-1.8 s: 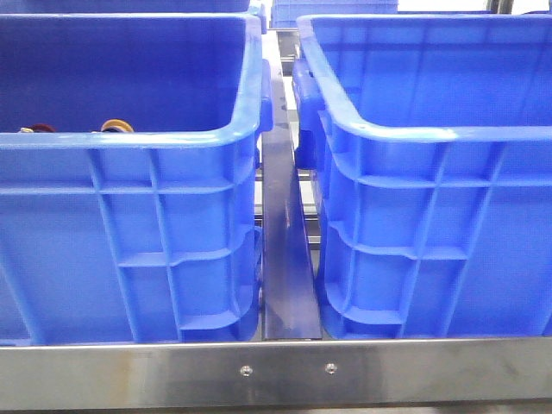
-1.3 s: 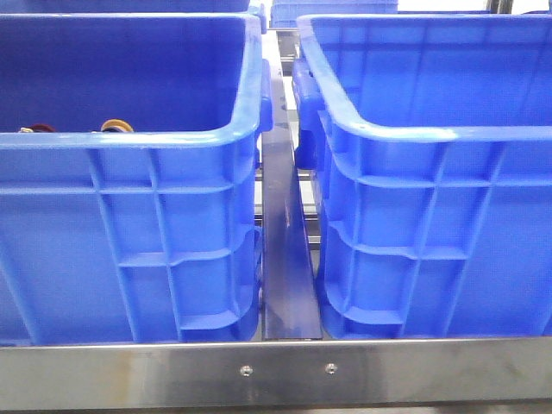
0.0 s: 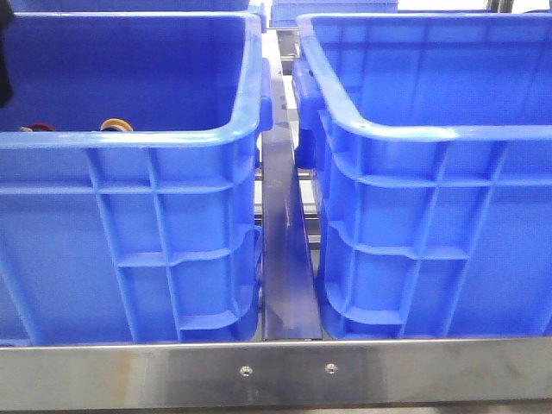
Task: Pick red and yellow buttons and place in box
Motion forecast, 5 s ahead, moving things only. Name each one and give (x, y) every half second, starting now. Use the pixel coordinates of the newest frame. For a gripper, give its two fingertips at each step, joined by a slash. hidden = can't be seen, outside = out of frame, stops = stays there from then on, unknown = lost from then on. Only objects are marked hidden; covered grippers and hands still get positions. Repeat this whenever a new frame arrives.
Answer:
red mushroom push button: (34, 140) hidden hidden (22, 106) (57, 53) (206, 22) (282, 14) (291, 13) stops
left gripper: (0, 116)/(5, 102) (19, 137)/(28, 127) (28, 146)/(40, 138) (17, 116)/(29, 106) (54, 65)/(66, 50) (202, 31)/(215, 15) (279, 22)/(291, 8) (289, 22)/(300, 7) stops

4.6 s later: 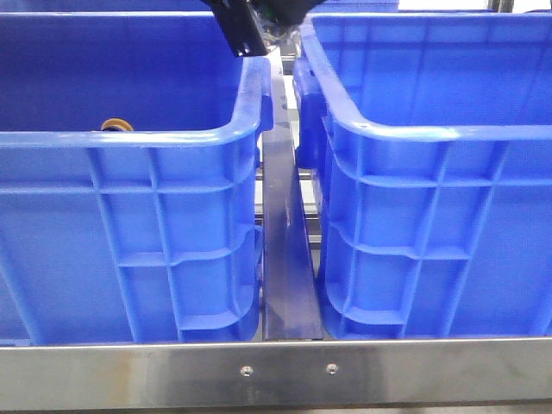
red mushroom push button: (291, 13) (291, 12) (292, 10) (293, 9) (317, 7) (376, 4) (434, 1) (454, 42) (449, 99) (448, 121) (448, 123)
left gripper: (289, 22)/(300, 7) (289, 20)/(301, 6) (290, 19)/(301, 4) (291, 17)/(303, 3) (285, 18)/(306, 4) (265, 22)/(312, 8) (245, 27)/(318, 13) (237, 28)/(321, 15) stops
right gripper: outside outside outside outside (329, 6)/(329, 0) outside outside (446, 41)/(461, 46) (439, 78)/(455, 81) (431, 107)/(455, 109) (438, 93)/(476, 93)

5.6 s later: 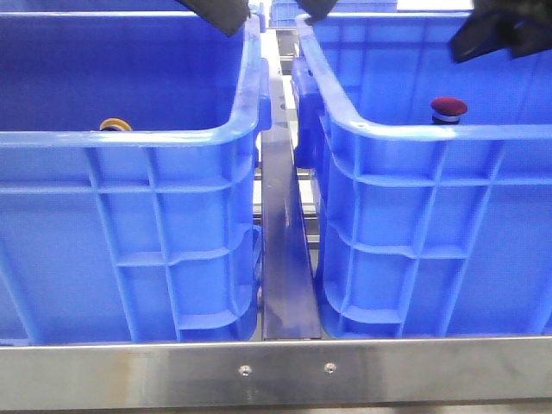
yellow mushroom push button: (111, 138) (111, 138) (111, 138) (111, 138) (111, 138) (109, 139) (115, 125) (149, 55) (222, 15) (300, 18) (299, 18)
left gripper: (236, 28)/(320, 15) (224, 28)/(306, 13) (45, 62)/(122, 41) (49, 116)/(122, 100) (60, 149)/(119, 137) (81, 150)/(113, 141) (101, 136)/(116, 127) (139, 60)/(155, 49) (208, 16)/(227, 4) (276, 19)/(301, 7) (275, 19)/(301, 7)
right gripper: (455, 57)/(514, 53) (535, 21)/(550, 17) (547, 31)/(550, 28) (547, 31)/(550, 28) (547, 31)/(550, 28) (547, 31)/(550, 28) (547, 31)/(550, 28) (547, 31)/(550, 28) (546, 22)/(550, 17) (545, 9)/(550, 0) outside

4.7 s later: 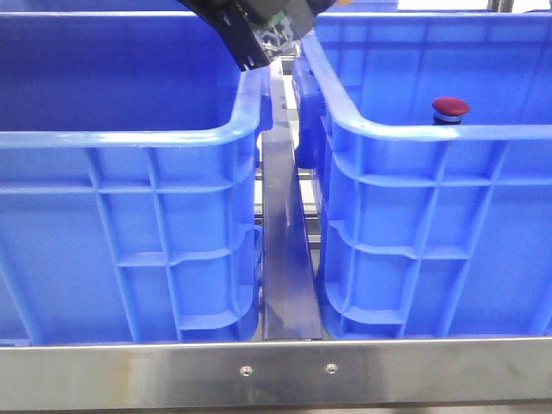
yellow mushroom push button: (299, 18) (299, 18) (299, 18) (300, 19) (386, 4) (511, 55) (548, 103) (539, 110) (539, 122) stops
left gripper: (275, 19)/(301, 7) (275, 19)/(301, 7) (275, 19)/(301, 7) (240, 41)/(293, 14) (227, 47)/(280, 12) (226, 47)/(277, 11) (227, 47)/(278, 11) (227, 47)/(278, 11) (228, 46)/(279, 10) (229, 45)/(279, 10) (225, 38)/(274, 8)
right gripper: outside (346, 20)/(349, 0) (329, 29)/(332, 0) (323, 26)/(326, 0) outside (535, 30)/(550, 39) (544, 75)/(550, 80) (528, 88)/(550, 91) (521, 110)/(550, 110) (514, 109)/(550, 108) (518, 80)/(550, 78)

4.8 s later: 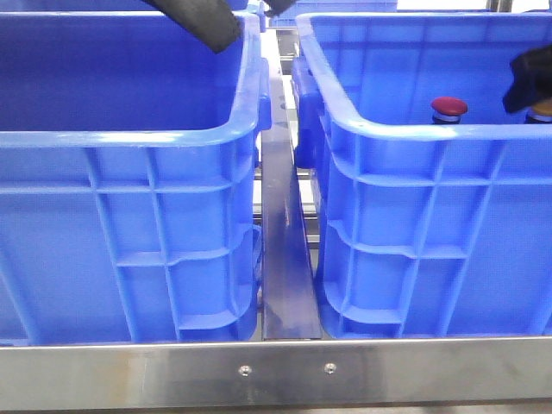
left gripper: (229, 45)/(279, 9) (219, 28)/(268, 5) (104, 25)/(157, 1) outside outside outside outside outside outside outside outside
right gripper: (506, 107)/(550, 105) (535, 40)/(550, 38) outside outside outside outside outside outside outside outside outside

